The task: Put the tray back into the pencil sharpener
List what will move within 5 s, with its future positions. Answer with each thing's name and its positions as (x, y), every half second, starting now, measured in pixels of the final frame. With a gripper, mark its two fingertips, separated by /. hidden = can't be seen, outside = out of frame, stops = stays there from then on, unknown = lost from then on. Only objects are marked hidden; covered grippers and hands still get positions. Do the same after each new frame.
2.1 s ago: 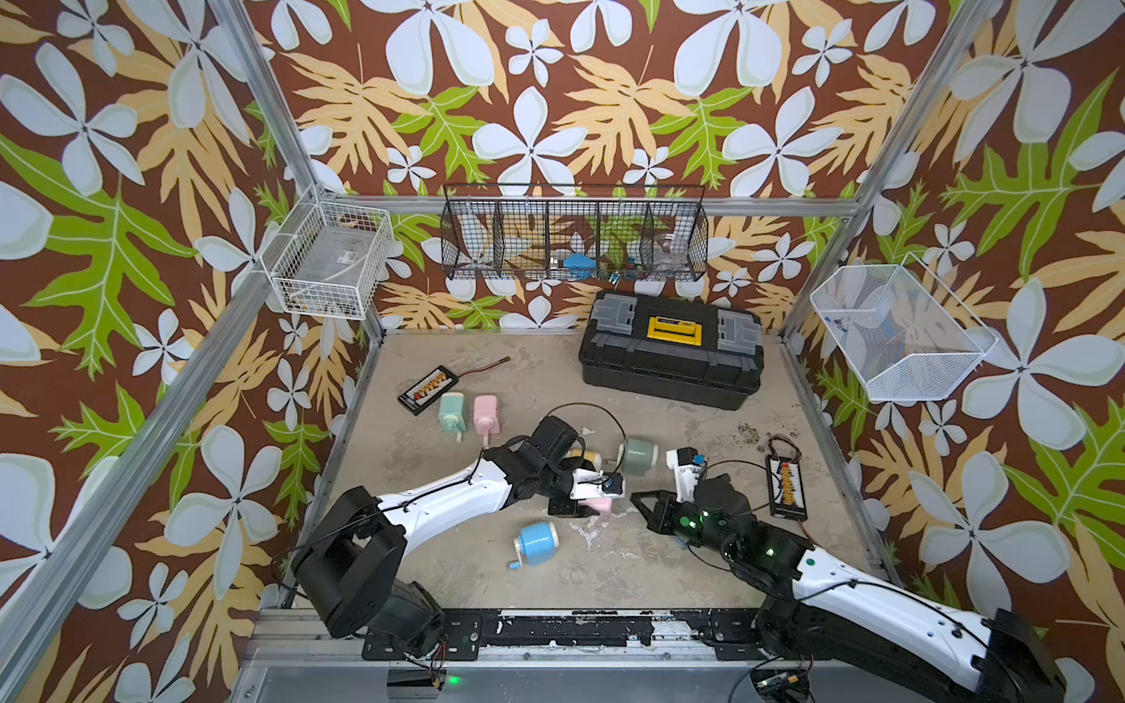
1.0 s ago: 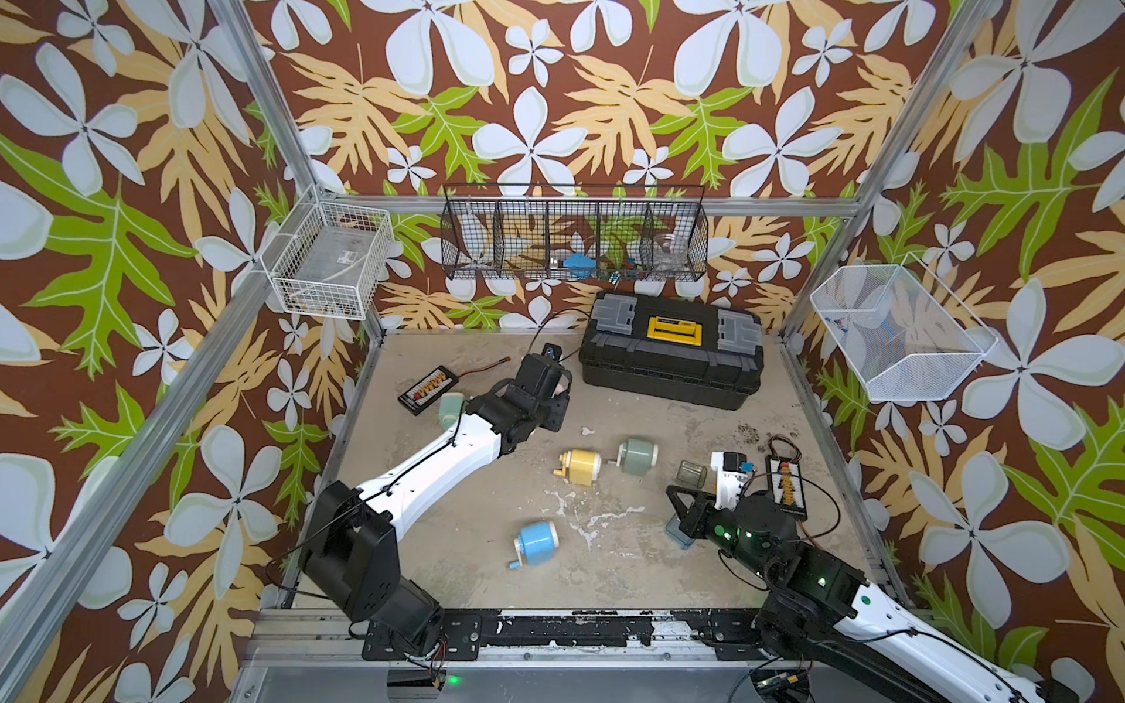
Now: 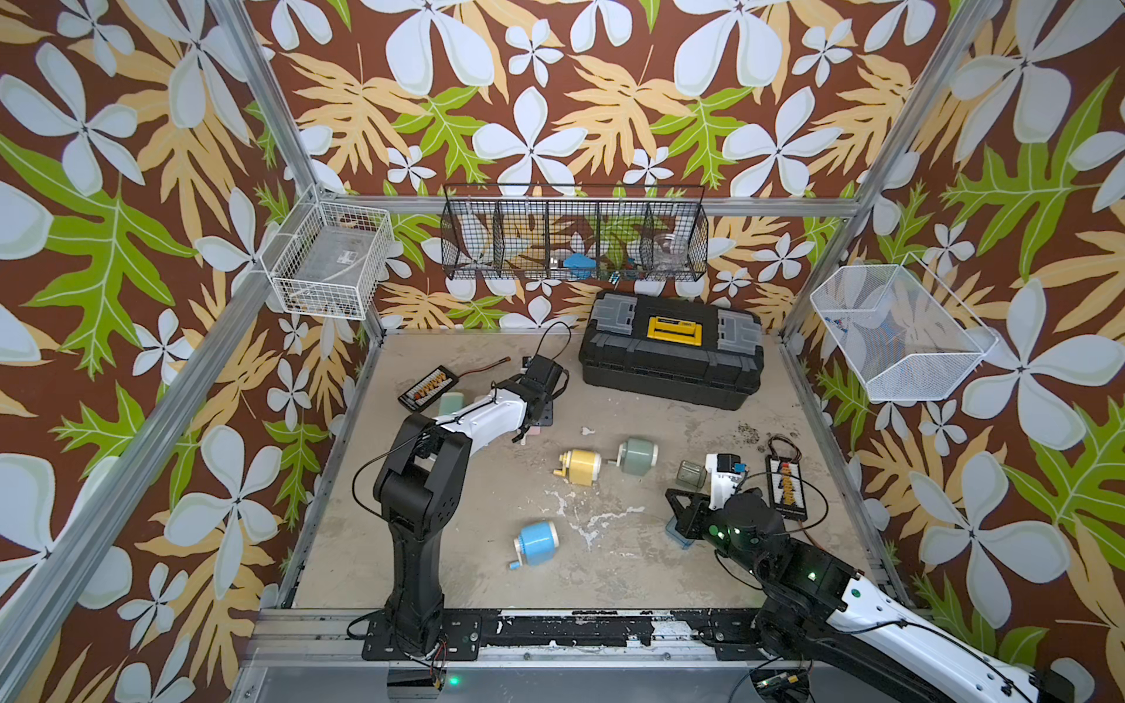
translucent blue tray: (680, 531) (680, 531) (680, 531) (680, 530) (680, 529) (679, 531) (671, 531) (652, 540) (640, 545) stops
robot's left gripper: (517, 412)/(540, 412) (514, 411)/(541, 410) (508, 395)/(541, 393) (502, 392)/(534, 399) (518, 412)/(545, 433) (525, 426)/(546, 454) (523, 443)/(543, 476) (527, 470)/(543, 507) (530, 489)/(543, 528) (534, 509)/(546, 549) (533, 524)/(544, 558)
robot's right gripper: (667, 492)/(668, 492) (666, 492)/(667, 492) (663, 493)/(666, 494) (683, 501)/(692, 503) (691, 529)/(704, 536) (690, 533)/(695, 536) (685, 535)/(685, 535) (659, 535)/(659, 535) (645, 536)/(655, 534) (650, 533)/(663, 532) (653, 531)/(665, 530)

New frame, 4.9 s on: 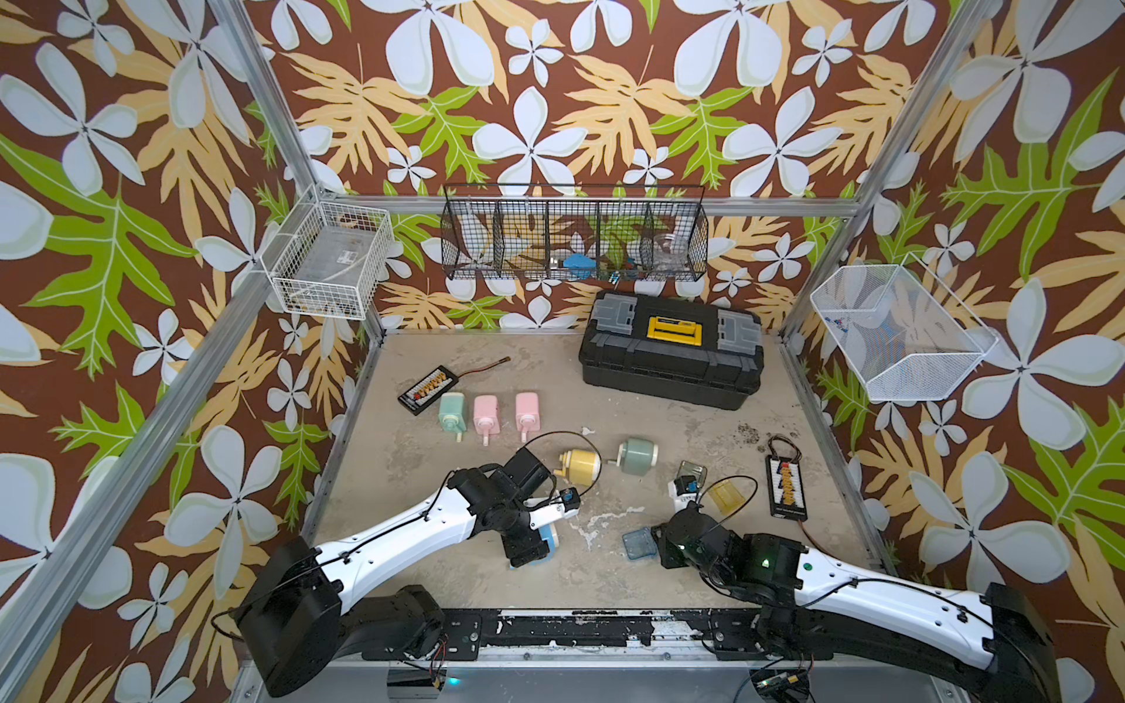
blue pencil sharpener: (536, 543) (536, 543) (561, 534) (585, 534) (590, 537) stops
translucent blue tray: (638, 543) (638, 543) (638, 543) (638, 543) (638, 543) (637, 543) (634, 543) (627, 542) (621, 541) stops
robot's left gripper: (532, 521)/(543, 557) (534, 531)/(542, 558) (559, 520)/(564, 549) (586, 521)/(589, 550) (590, 522)/(593, 553) (582, 525)/(585, 558) (589, 521)/(592, 555) stops
robot's right gripper: (652, 531)/(665, 530) (653, 530)/(666, 529) (659, 527)/(670, 527) (660, 530)/(671, 530) (653, 533)/(665, 534) (646, 536)/(657, 536) (642, 540)/(650, 539) (637, 538)/(642, 537) (631, 536)/(635, 536) (629, 535)/(632, 535) (623, 535)/(626, 536)

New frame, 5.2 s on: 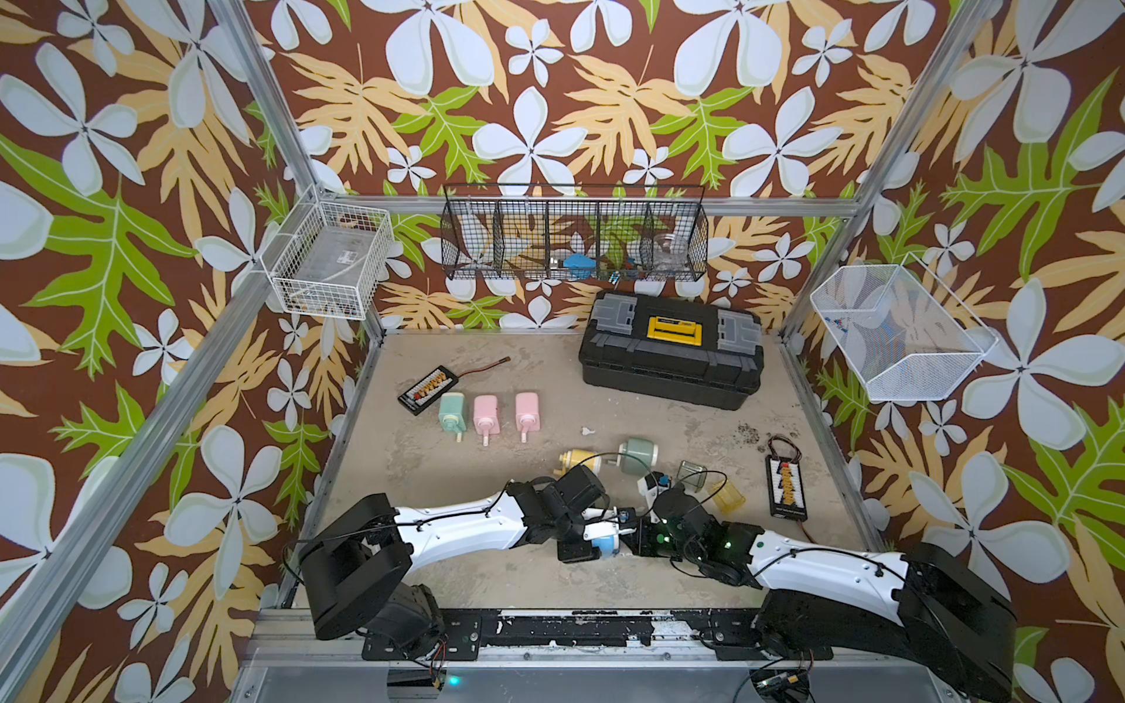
blue pencil sharpener: (598, 540) (599, 540) (599, 540) (596, 538) (585, 490) hidden hidden hidden (562, 413) stops
robot's left gripper: (595, 524)/(598, 555) (596, 524)/(599, 554) (597, 523)/(600, 554) (593, 521)/(598, 551) (574, 475)/(593, 502) (546, 404)/(576, 410) (556, 391)/(582, 393) (550, 408)/(575, 408) (550, 414)/(574, 414) (546, 405)/(582, 406) (540, 380)/(577, 381)
robot's right gripper: (618, 533)/(623, 534) (637, 534)/(639, 534) (615, 541)/(617, 541) (621, 530)/(625, 531) (659, 504)/(664, 505) (661, 504)/(665, 504) (663, 504)/(668, 504) (663, 505)/(669, 506) (663, 505)/(669, 505) (663, 505)/(669, 506) (672, 499)/(678, 499)

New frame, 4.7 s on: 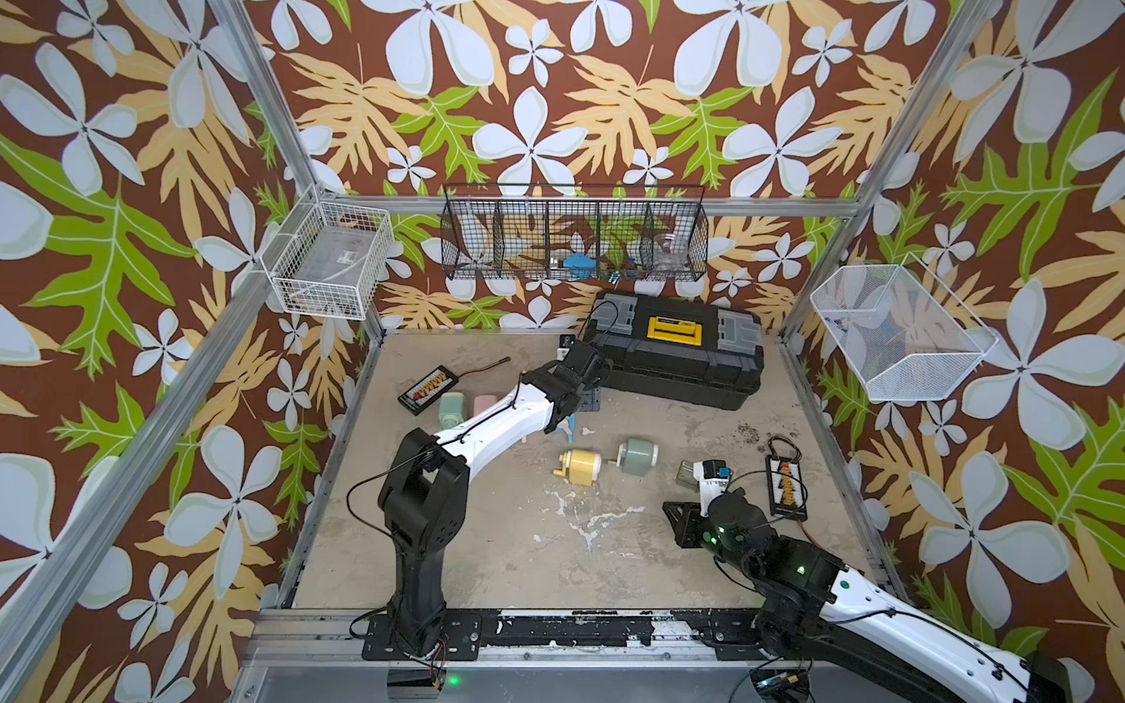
translucent yellow tray: hidden hidden (726, 496) (726, 496) (726, 496) (721, 489) (703, 489) (665, 515) (651, 528) stops
robot's left gripper: (549, 391)/(587, 392) (529, 393)/(561, 396) (521, 413)/(551, 425) (512, 411)/(543, 424) (502, 408)/(534, 419) (502, 409)/(534, 419) (504, 410)/(534, 420) (504, 412)/(535, 423) (506, 411)/(536, 422) (519, 408)/(548, 422) (569, 449)/(579, 486)
robot's right gripper: (664, 505)/(670, 505) (686, 491)/(692, 492) (739, 493)/(748, 500) (735, 501)/(744, 510) (735, 502)/(739, 507) (739, 500)/(740, 501) (717, 494)/(718, 495) (669, 524)/(670, 524) (664, 527)/(665, 527) (663, 517)/(669, 517) (678, 504)/(684, 504)

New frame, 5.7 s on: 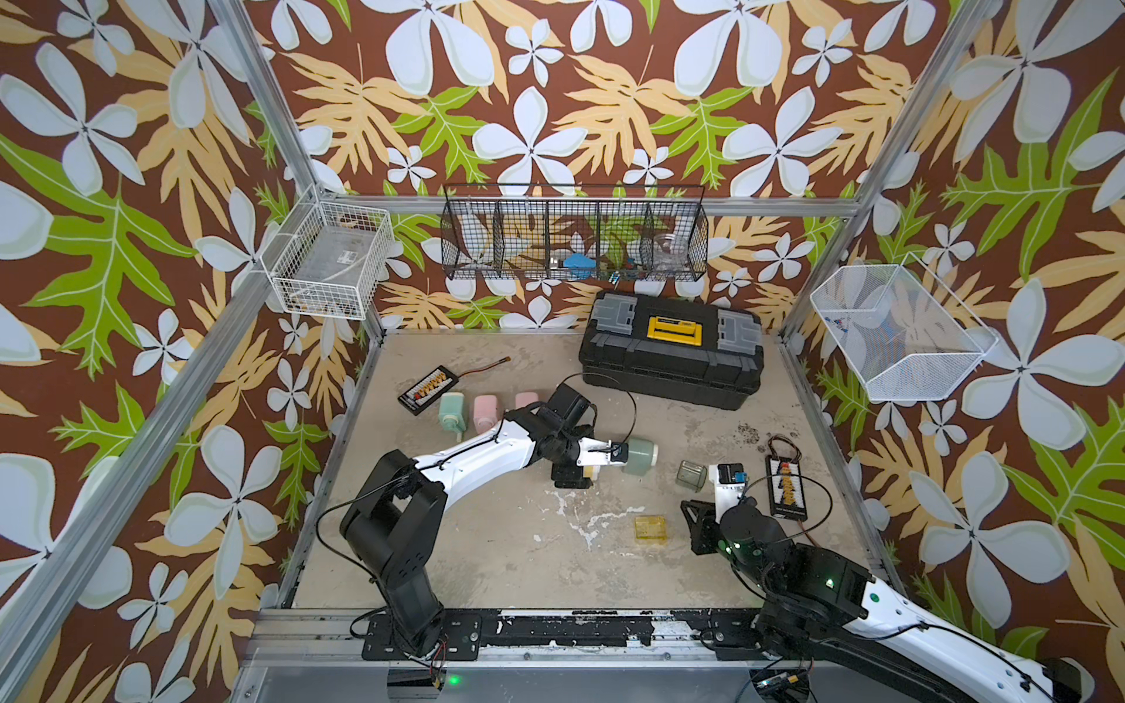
yellow pencil sharpener: (580, 466) (580, 466) (578, 467) (578, 473) (578, 500) (585, 518) (594, 522) (598, 528) stops
robot's left gripper: (593, 448)/(591, 484) (585, 450)/(581, 481) (582, 458)/(578, 483) (582, 457)/(579, 479) (578, 485)/(580, 509) (582, 513)/(586, 538) (592, 510)/(595, 534) (594, 520)/(594, 545) (591, 519)/(591, 549) (596, 523)/(597, 548) (600, 523)/(601, 548)
robot's right gripper: (681, 504)/(689, 504) (679, 506)/(686, 505) (678, 506)/(685, 505) (678, 506)/(685, 505) (678, 507)/(685, 507) (677, 511)/(683, 511) (678, 514)/(684, 515) (673, 518)/(679, 519) (671, 520)/(679, 521) (662, 523)/(671, 523) (661, 525)/(668, 525)

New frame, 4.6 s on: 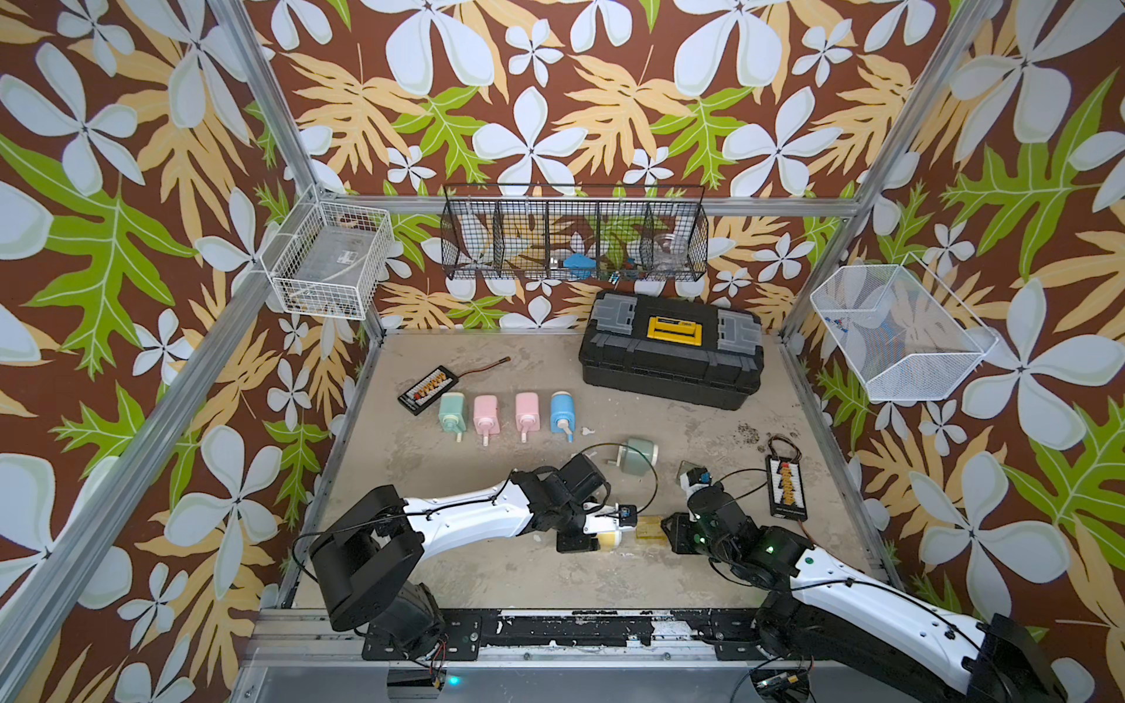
robot's right gripper: (663, 524)/(672, 525) (661, 525)/(667, 525) (656, 525)/(659, 525) (650, 526)/(653, 526) (655, 523)/(660, 523) (648, 526)/(652, 526) (646, 525)/(649, 525) (645, 524)/(649, 525) (649, 524)/(652, 524) (636, 523)/(641, 524) (660, 522)/(663, 523)

